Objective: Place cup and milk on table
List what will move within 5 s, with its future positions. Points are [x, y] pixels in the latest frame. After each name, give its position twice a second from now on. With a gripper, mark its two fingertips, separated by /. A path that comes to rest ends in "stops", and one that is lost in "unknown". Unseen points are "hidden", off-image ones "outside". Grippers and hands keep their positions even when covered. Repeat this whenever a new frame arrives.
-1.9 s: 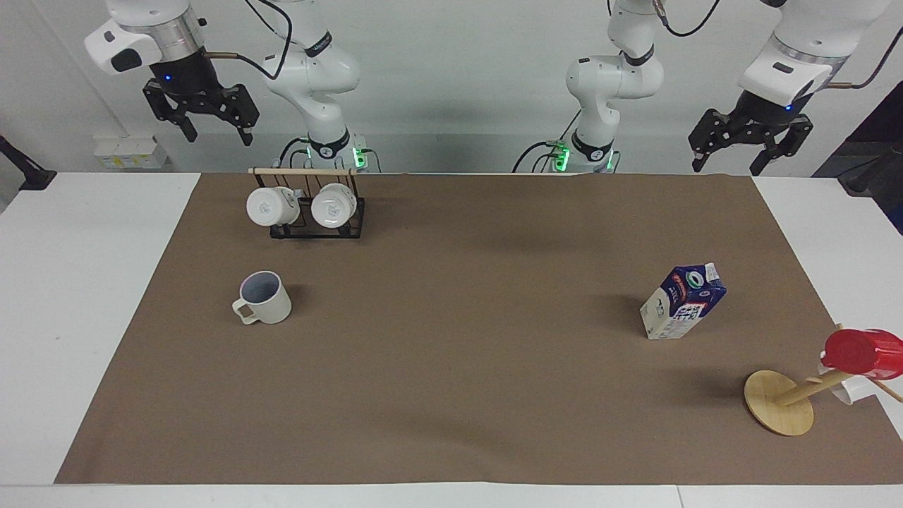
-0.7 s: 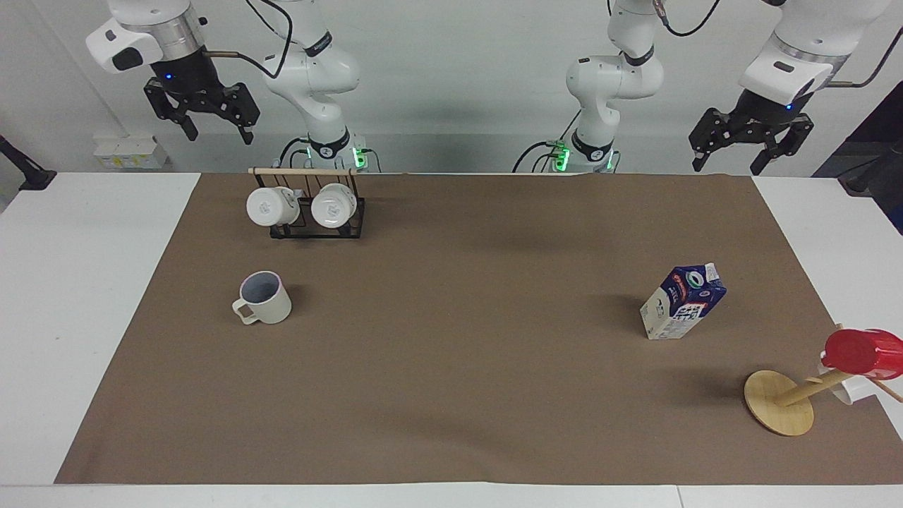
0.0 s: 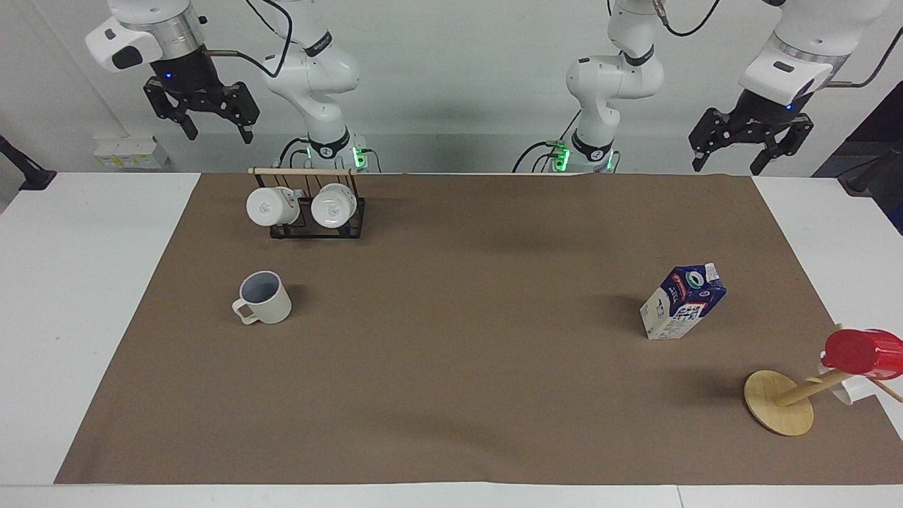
white mug with dark interior: [264, 298] [264, 298] [264, 298] [264, 298] [264, 298] [264, 298] [264, 298] [264, 297] [264, 293] [265, 290] [283, 287]
robot's right gripper: [195, 137]/[247, 140] [193, 136]/[244, 140] [196, 154]/[247, 157] [227, 225]/[275, 227] [251, 266]/[293, 268] [259, 280]/[299, 282] [262, 285]/[302, 285] [275, 288]/[291, 287] [282, 288]/[284, 288] [283, 279]/[285, 279] [297, 273]/[299, 272]

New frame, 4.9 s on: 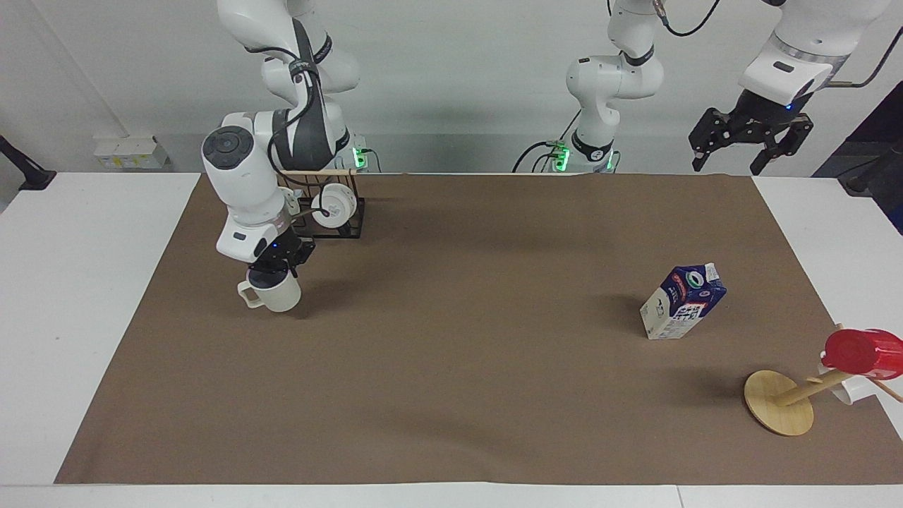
white mug with dark interior: [271, 288] [328, 285] [384, 283] [423, 290] [443, 294] stops
robot's left gripper: [699, 168]/[754, 171] [699, 168]/[754, 171] [699, 168]/[754, 171] [699, 168]/[754, 171] [699, 168]/[753, 171] [699, 168]/[753, 171] [700, 169]/[754, 172] [703, 175]/[758, 177] [704, 212]/[758, 216] [699, 255]/[749, 257] [681, 281]/[728, 283]
robot's right gripper: [292, 276]/[294, 275] [346, 272]/[348, 272] [414, 273]/[415, 272] [453, 283]/[455, 282] [460, 284]/[462, 283] [462, 285]/[464, 284] [449, 284]/[475, 272] [405, 245]/[446, 232] [338, 224]/[385, 215] [261, 195]/[310, 194] [213, 191]/[259, 196]

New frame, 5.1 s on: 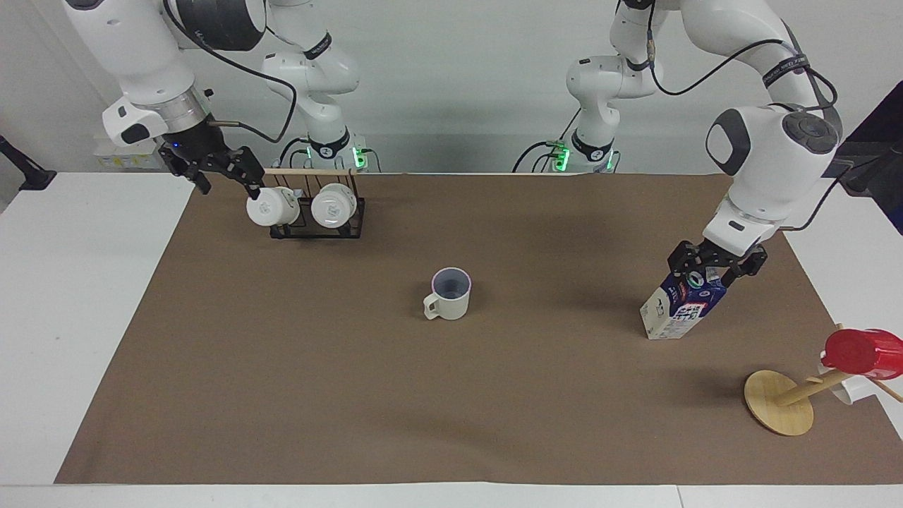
blue and white milk carton: [683, 301] [683, 301] [684, 301] [610, 291] [535, 280] [516, 279] [511, 282] [507, 286] stops
robot's left gripper: [678, 284]/[724, 285] [680, 289]/[714, 290] [683, 284]/[705, 285] [602, 274]/[622, 275] [526, 262]/[545, 262] [507, 265]/[525, 265] [505, 267]/[524, 267] [499, 272]/[518, 272] [489, 274]/[524, 274] [501, 251]/[546, 250] [579, 224]/[627, 224]
robot's right gripper: [208, 191]/[254, 196] [180, 164]/[233, 170] [167, 139]/[220, 143] [184, 151]/[236, 154] stops

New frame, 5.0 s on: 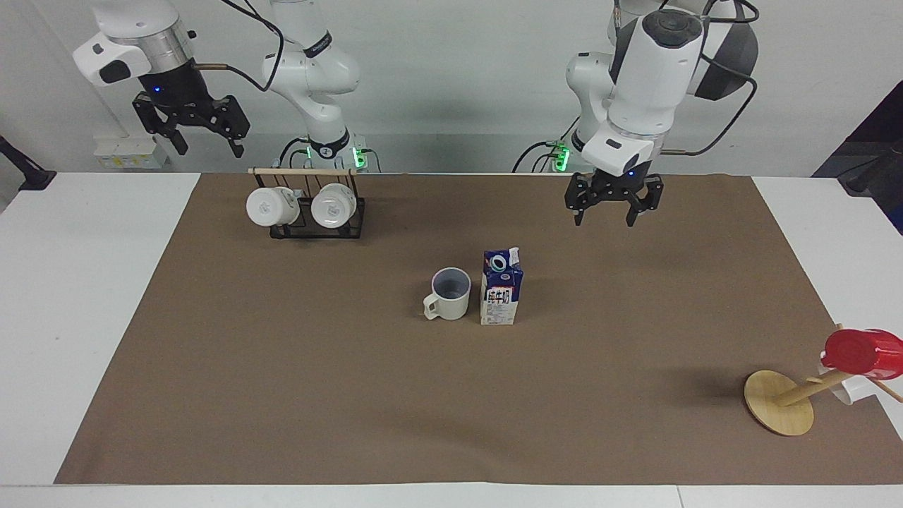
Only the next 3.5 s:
robot's left gripper: [584, 223]/[632, 224] [655, 200]/[706, 205] [694, 182]/[747, 186] [706, 184]/[759, 187] stops

